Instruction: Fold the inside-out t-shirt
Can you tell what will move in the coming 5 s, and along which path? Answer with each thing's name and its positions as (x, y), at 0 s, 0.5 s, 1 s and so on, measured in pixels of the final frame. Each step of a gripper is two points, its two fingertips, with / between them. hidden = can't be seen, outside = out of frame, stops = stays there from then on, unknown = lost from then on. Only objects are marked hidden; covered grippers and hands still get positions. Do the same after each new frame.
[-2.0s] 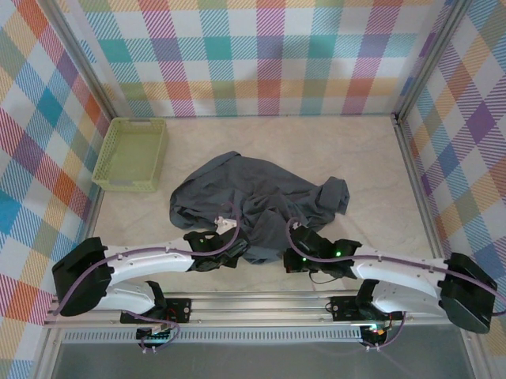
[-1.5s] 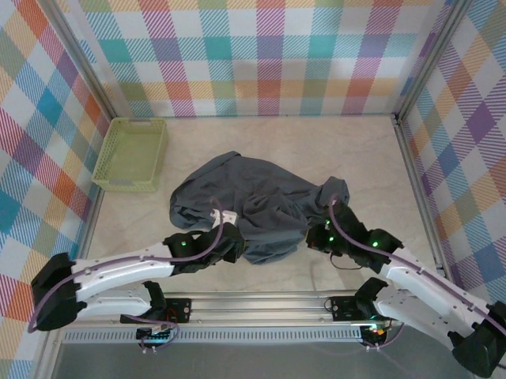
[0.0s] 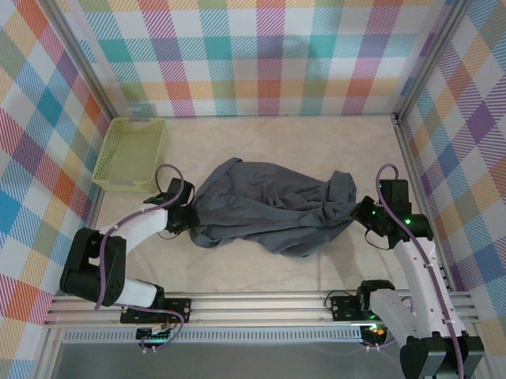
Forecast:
dark gray t-shirt: (270, 207) (277, 180) (284, 153) (295, 149) (308, 108) (315, 125) (300, 138) (288, 147) (286, 158) (285, 169) (284, 189)
robot's left gripper: (183, 225)/(192, 221) (186, 225)/(187, 225) (163, 128)/(163, 128) (169, 119)/(169, 118) (173, 63)/(173, 63) (155, 77)/(155, 77) (180, 93)/(180, 93) (161, 43)/(161, 43) (161, 47)/(161, 47) (197, 202)/(197, 202) (178, 240)/(185, 234)
robot's right gripper: (359, 211)/(360, 212) (359, 212)/(359, 212) (395, 121)/(395, 122) (409, 96)/(409, 96) (435, 43)/(435, 43) (474, 50)/(475, 50) (444, 53)/(444, 53) (433, 13)/(433, 14) (426, 46)/(427, 46) (372, 190)/(372, 190) (378, 242)/(379, 245)

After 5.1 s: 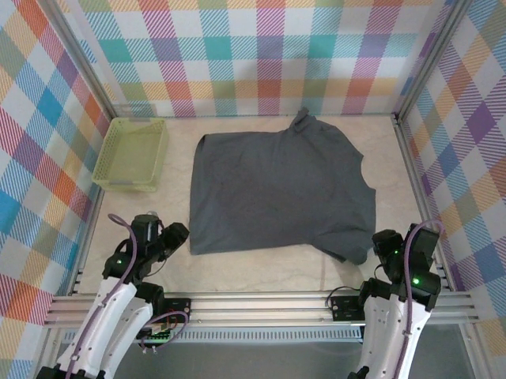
dark gray t-shirt: (285, 189) (287, 193) (287, 193) (287, 193) (287, 193) (287, 193) (287, 193) (287, 196) (288, 198) (287, 201) (284, 212)
robot's left gripper: (175, 240)/(185, 231) (214, 211)/(228, 205) (214, 221)/(228, 216) (212, 223)/(227, 218) (196, 227)/(211, 221) (199, 219)/(215, 213) (201, 219)/(216, 213) (197, 220)/(213, 214) (198, 217)/(215, 210) (197, 227)/(214, 219) (195, 195)/(215, 186)
robot's right gripper: (381, 237)/(387, 252) (349, 198)/(368, 214) (294, 247)/(314, 250) (303, 242)/(323, 245) (287, 257)/(305, 258) (300, 250)/(318, 252) (309, 260)/(330, 263) (300, 271)/(322, 273) (304, 244)/(326, 250) (307, 246)/(328, 251) (309, 208)/(331, 216)

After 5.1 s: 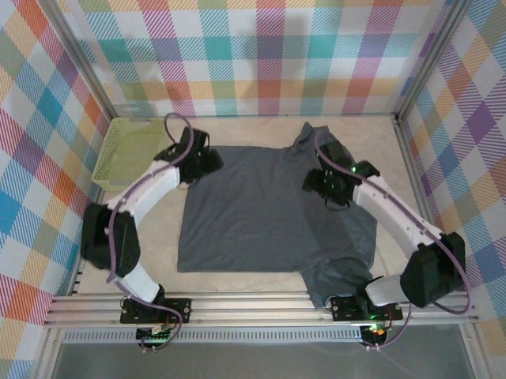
dark gray t-shirt: (283, 214) (283, 214) (283, 214) (283, 214) (283, 216) (285, 229) (285, 230) (285, 230) (284, 230) (285, 232) (286, 239)
robot's left gripper: (195, 173)/(214, 163) (197, 148)/(212, 141) (200, 148)/(207, 144) (206, 148)/(206, 148) (193, 143)/(193, 143) (203, 184)/(206, 182) (232, 159)/(246, 155) (246, 157)/(257, 156) (250, 158)/(250, 158) (222, 168)/(223, 168) (207, 223)/(218, 219)
robot's right gripper: (310, 186)/(331, 195) (307, 148)/(327, 153) (299, 133)/(317, 136) (300, 133)/(307, 134) (321, 135)/(322, 135) (340, 227)/(340, 227) (330, 220)/(331, 221) (327, 219)/(328, 220) (328, 219)/(328, 219) (338, 225)/(338, 225) (339, 251)/(340, 252)

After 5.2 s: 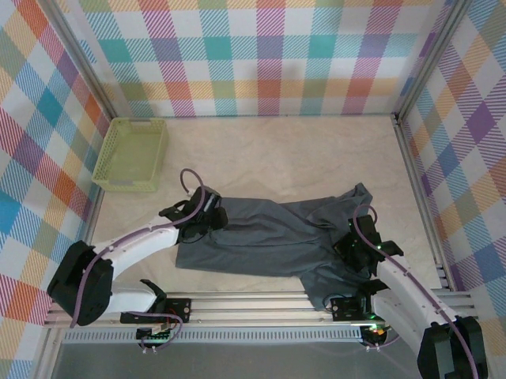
robot's left gripper: (211, 220)/(222, 217) (207, 234)/(222, 233) (180, 232)/(190, 229) (203, 224)/(218, 223) (201, 245)/(201, 244) (197, 243)/(206, 241) (204, 250)/(215, 247) (209, 241)/(209, 241) (183, 194)/(183, 193) (187, 230)/(188, 230) (188, 229)/(188, 229)
robot's right gripper: (339, 251)/(340, 251) (339, 251)/(340, 251) (342, 251)/(342, 251) (343, 251)/(343, 251) (346, 253)/(347, 254) (346, 253)/(347, 254) (346, 253)/(347, 254) (346, 244)/(347, 245) (342, 216)/(343, 217) (335, 227)/(348, 238) (303, 194)/(320, 197)

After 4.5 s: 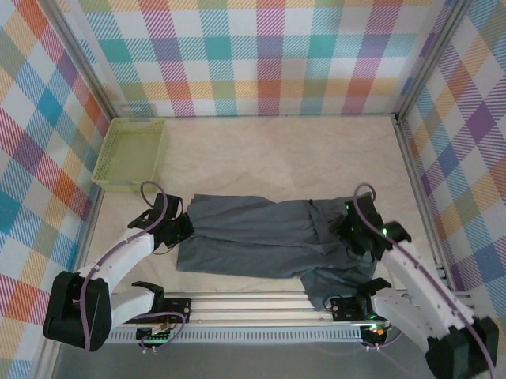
dark gray t-shirt: (285, 242) (285, 242) (285, 242) (285, 242) (283, 212) (282, 207) (279, 202) (277, 203) (277, 208) (277, 220) (277, 221)
robot's left gripper: (187, 230)/(188, 230) (188, 229)/(188, 229) (188, 228)/(188, 228) (189, 214)/(189, 214) (188, 147)/(188, 147) (194, 142)/(194, 142) (185, 134)/(185, 134) (188, 144)/(188, 144) (188, 153)/(189, 153) (179, 169)/(179, 168) (176, 193)/(179, 191)
robot's right gripper: (335, 229)/(348, 240) (304, 194)/(320, 197) (305, 200)/(318, 201) (318, 185)/(318, 185) (357, 106)/(357, 106) (345, 108)/(346, 108) (365, 104)/(365, 105) (357, 117)/(357, 118) (359, 132)/(359, 133) (360, 182)/(361, 183) (353, 216)/(353, 217)

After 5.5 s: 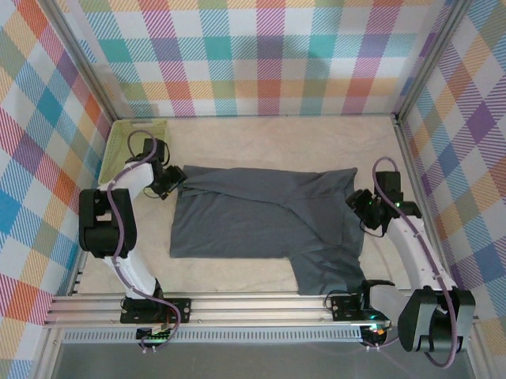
dark gray t-shirt: (277, 221) (277, 221) (277, 221) (277, 221) (282, 214) (288, 205) (288, 205) (288, 205) (287, 204) (285, 199) (283, 195)
robot's left gripper: (171, 192)/(183, 181) (191, 174)/(206, 167) (188, 190)/(203, 180) (194, 169)/(211, 159) (200, 181)/(216, 171) (209, 169)/(227, 157) (197, 165)/(221, 153) (178, 227)/(203, 218) (183, 245)/(201, 238) (188, 241)/(193, 240) (194, 232)/(194, 232)
robot's right gripper: (351, 202)/(361, 214) (323, 183)/(336, 191) (337, 180)/(346, 188) (338, 162)/(347, 169) (335, 167)/(344, 174) (344, 145)/(351, 152) (344, 148)/(357, 158) (329, 210)/(344, 218) (329, 229)/(345, 236) (323, 238)/(339, 246) (313, 217)/(327, 224)

